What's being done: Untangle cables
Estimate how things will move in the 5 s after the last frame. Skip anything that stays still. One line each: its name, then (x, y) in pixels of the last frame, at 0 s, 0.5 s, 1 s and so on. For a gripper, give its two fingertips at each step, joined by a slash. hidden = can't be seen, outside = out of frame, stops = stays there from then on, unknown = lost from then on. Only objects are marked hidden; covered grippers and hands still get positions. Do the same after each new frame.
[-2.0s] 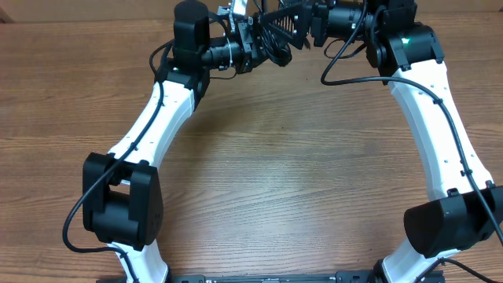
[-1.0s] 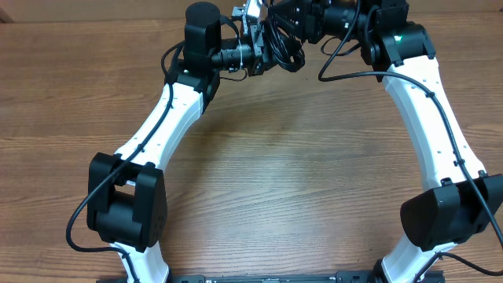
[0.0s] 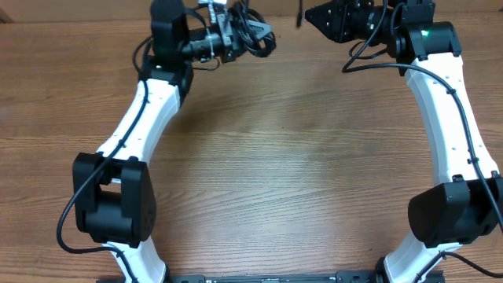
tangled black cable bundle: (256, 28) (255, 34) (253, 35) (253, 34) (262, 34) (271, 35) (281, 35) (287, 40) (289, 50) (290, 59) (289, 68)
robot's left gripper: (267, 29)/(268, 29) (266, 38)/(266, 37) (265, 38)/(265, 38) (262, 40)/(262, 39) (275, 34)/(275, 34) (279, 36)/(279, 35) (273, 43)/(286, 28) (272, 42)/(285, 28) (260, 39)/(273, 26) (259, 40)/(272, 28) (254, 48)/(270, 35)
robot's right gripper: (308, 17)/(313, 15) (294, 21)/(317, 15) (291, 15)/(311, 4) (290, 8)/outside (285, 14)/(292, 9) (288, 12)/(288, 12) (288, 12)/(288, 12) (290, 13)/(290, 13) (294, 15)/(294, 15) (295, 23)/(295, 23) (298, 33)/(298, 33)

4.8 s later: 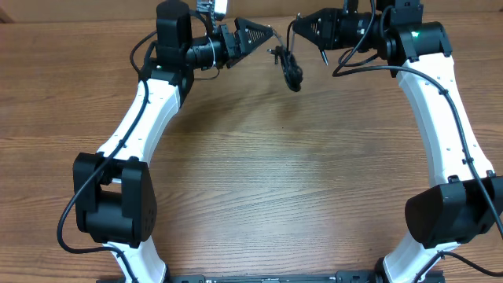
tangled black cable bundle: (291, 64) (286, 75) (278, 55) (271, 37) (269, 31) (265, 31) (268, 43) (269, 43) (275, 48) (276, 43) (275, 38)
robot's left gripper: (256, 46)/(271, 33) (252, 51)/(269, 38) (247, 68)/(267, 55) (238, 69)/(258, 56) (235, 72)/(257, 59) (231, 70)/(254, 57) (232, 42)/(250, 31) (237, 45)/(252, 34) (244, 46)/(259, 36) (235, 46)/(248, 35) (236, 46)/(248, 37)
robot's right gripper: (296, 29)/(296, 29) (297, 35)/(297, 35) (289, 10)/(289, 10) outside outside outside outside outside outside outside outside

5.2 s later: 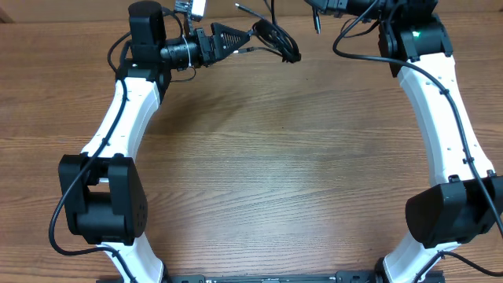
tangled black cable bundle: (275, 37) (273, 36) (275, 33) (279, 31) (278, 32) (278, 31) (278, 31) (277, 28) stops
robot's left gripper: (234, 45)/(247, 37) (228, 44)/(240, 35) (232, 48)/(242, 40) (242, 52)/(250, 45) (268, 48)/(279, 47) (268, 44)/(275, 43) (269, 44)/(275, 43) (271, 44)/(277, 44) (270, 42)/(277, 42) (280, 44)/(287, 44) (279, 46)/(292, 47)

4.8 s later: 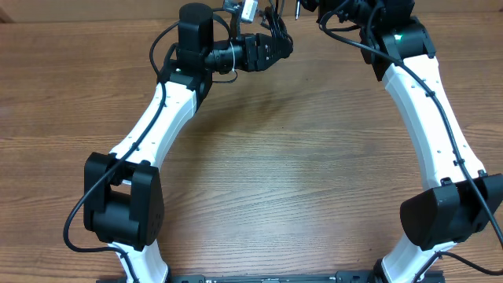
robot's left gripper: (281, 46)/(290, 46) (278, 45)/(291, 47) (271, 45)/(283, 45) (273, 45)/(281, 46) (272, 44)/(280, 45) (274, 44)/(282, 45) (277, 44)/(278, 44) stops
robot's right gripper: outside outside outside outside outside outside outside outside outside outside/(323, 13) (313, 30)/(341, 50)

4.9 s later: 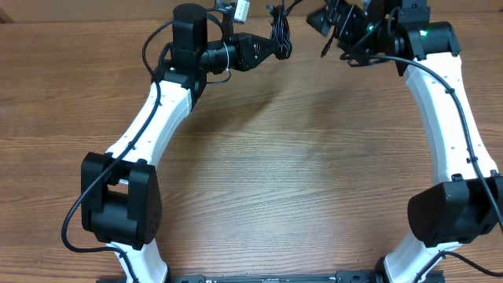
tangled black cable bundle: (282, 29) (283, 30) (282, 30) (282, 30) (283, 31) (282, 30) (281, 32) (278, 34) (272, 36) (244, 37) (260, 35)
robot's left gripper: (277, 45)/(277, 45) (277, 45)/(277, 45) (277, 45)/(277, 45) (277, 45)/(277, 45) (277, 45)/(277, 45) (276, 44)/(277, 44) (276, 46)/(276, 46) (267, 50)/(267, 50) (251, 52)/(251, 52) (229, 47)/(229, 47) (247, 46)/(247, 46)
robot's right gripper: (312, 25)/(340, 45) (300, 48)/(322, 71) (304, 5)/(313, 27) (286, 11)/(299, 26) (279, 19)/(290, 32) (275, 22)/(279, 26) (278, 24)/(278, 24) (279, 25)/(279, 25) (286, 29)/(286, 29) (317, 22)/(317, 22) (299, 22)/(299, 22)

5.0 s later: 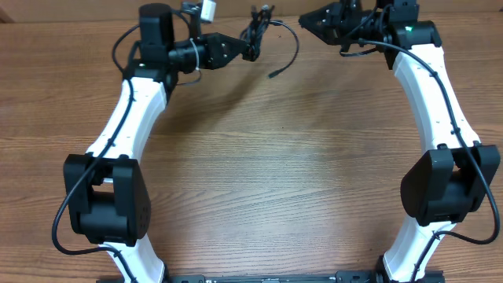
tangled black cable bundle: (260, 35) (270, 30) (276, 30) (285, 33) (287, 33) (285, 32) (276, 31) (272, 34) (269, 36) (303, 41) (338, 46)
robot's left gripper: (247, 46)/(247, 46) (262, 39)/(262, 39) (262, 37)/(262, 37) (276, 42)/(276, 42) (275, 42)/(276, 42) (272, 41)/(272, 41) (240, 47)/(240, 47) (236, 55)/(236, 55) (225, 60)/(225, 60) (192, 58)/(192, 58) (200, 53)/(200, 53)
robot's right gripper: (299, 22)/(299, 22) (281, 24)/(285, 31) (280, 22)/(289, 36) (282, 26)/(285, 30) (284, 28)/(284, 28) (284, 26)/(284, 26) (290, 24)/(290, 24) (299, 26)/(299, 26) (310, 26)/(310, 26) (369, 18)/(369, 18) (360, 20)/(360, 20)

